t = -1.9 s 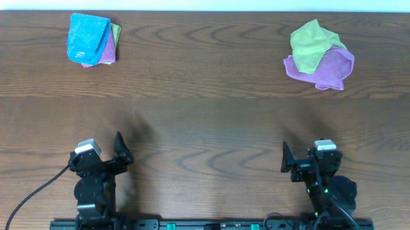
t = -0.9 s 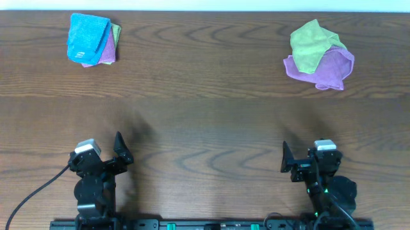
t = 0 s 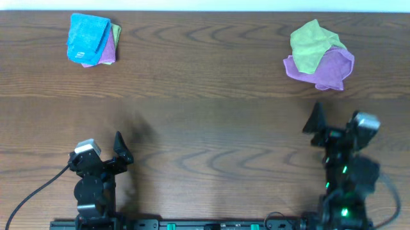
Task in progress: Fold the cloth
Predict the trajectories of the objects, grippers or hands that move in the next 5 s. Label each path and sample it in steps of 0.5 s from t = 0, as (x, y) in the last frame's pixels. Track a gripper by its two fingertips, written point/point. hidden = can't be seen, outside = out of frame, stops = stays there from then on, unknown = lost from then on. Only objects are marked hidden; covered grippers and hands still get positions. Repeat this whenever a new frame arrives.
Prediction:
purple cloth: (322, 66) (322, 66) (322, 66) (322, 66) (322, 66) (321, 66) (304, 66) (263, 72) (225, 101) stops
robot's right gripper: (319, 98)/(354, 107) (324, 51)/(355, 63) (312, 68)/(339, 79) (338, 66)/(360, 81) (326, 74)/(344, 87) (334, 80)/(334, 80) (313, 55)/(313, 55) (255, 55)/(255, 55) (249, 87)/(261, 84) (240, 102)/(254, 97) (243, 100)/(257, 95)

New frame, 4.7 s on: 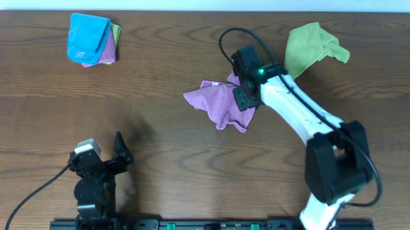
purple cloth: (225, 101) (225, 101) (227, 101) (232, 103) (251, 95) (187, 84) (211, 98) (215, 100) stops
robot's right gripper: (242, 102)/(256, 97) (244, 96)/(260, 90) (257, 93)/(266, 90) (265, 85)/(265, 85) (271, 64)/(271, 64) (174, 69)/(174, 69) (236, 60)/(266, 55) (223, 83)/(249, 75) (227, 99)/(247, 94) (228, 93)/(245, 88) (233, 94)/(242, 91)

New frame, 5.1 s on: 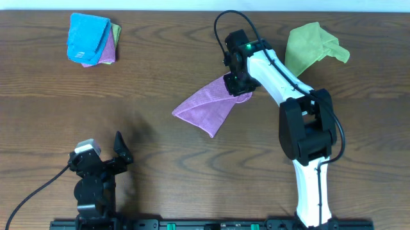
purple cloth: (215, 100) (217, 100) (209, 89) (202, 78) (196, 70) (196, 70) (196, 70) (198, 71) (211, 78) (221, 80) (221, 80)
robot's right gripper: (235, 93)/(240, 92) (237, 83)/(238, 83) (214, 60)/(214, 60) (188, 39)/(216, 28) (229, 62)/(239, 59) (224, 67)/(235, 64) (224, 71)/(232, 69) (233, 74)/(233, 74) (280, 74)/(284, 73) (262, 81)/(277, 75) (252, 80)/(271, 73)

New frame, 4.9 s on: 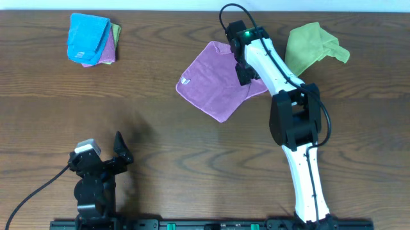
robot's left gripper: (88, 143)/(118, 133) (88, 143)/(118, 133) (88, 143)/(118, 133) (87, 142)/(118, 132) (85, 133)/(116, 125) (97, 121)/(129, 120) (150, 79)/(177, 82) (155, 69)/(183, 74) (162, 88)/(184, 92) (174, 85)/(181, 87) (170, 73)/(171, 73)
robot's right gripper: (252, 80)/(272, 73) (247, 82)/(266, 76) (213, 72)/(213, 72) (208, 95)/(224, 86) (252, 97)/(279, 84) (263, 141)/(298, 133) (262, 127)/(298, 122) (279, 115)/(315, 118) (274, 113)/(310, 115) stops

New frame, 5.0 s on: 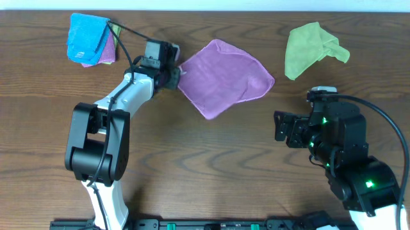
purple cloth: (222, 77) (188, 66) (188, 66) (188, 66) (190, 71) (192, 75) stops
robot's left gripper: (170, 73)/(171, 73) (143, 41)/(144, 41) (144, 44)/(145, 44) (144, 45)/(145, 45) (144, 45)/(145, 45) (144, 47)/(145, 47) (143, 40)/(143, 40) (132, 37)/(152, 38) (133, 80)/(153, 79) (131, 83)/(149, 76) (148, 85)/(164, 77)
robot's right gripper: (275, 112)/(307, 114) (265, 113)/(290, 113) (231, 96)/(248, 97) (216, 77)/(216, 77) (220, 86)/(220, 86) (234, 100)/(234, 100) (247, 113)/(247, 113) (238, 85)/(238, 85) (222, 77)/(232, 74) (227, 84)/(233, 82) (225, 88)/(232, 84)

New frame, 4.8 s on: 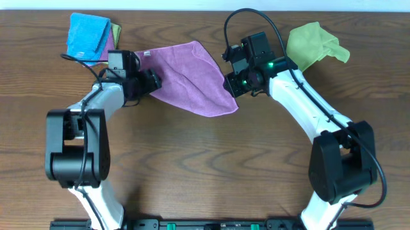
purple cloth: (189, 77) (192, 77) (198, 78) (202, 80) (202, 80) (201, 81) (201, 82) (200, 82) (200, 82) (203, 80) (216, 72)
robot's left gripper: (145, 87)/(162, 79) (157, 87)/(171, 79) (172, 85)/(181, 77) (171, 83)/(179, 74) (177, 89)/(187, 80) (175, 89)/(186, 80) (172, 95)/(184, 86) (170, 99)/(183, 91) (170, 102)/(183, 94) stops
robot's right gripper: (224, 86)/(232, 83) (224, 87)/(231, 84) (224, 87)/(231, 84) (211, 87)/(217, 83) (202, 85)/(208, 82) (191, 99)/(192, 98) (193, 95)/(193, 95) (197, 92)/(197, 92) (205, 83)/(205, 83) (209, 77)/(209, 77) (235, 68)/(235, 68)

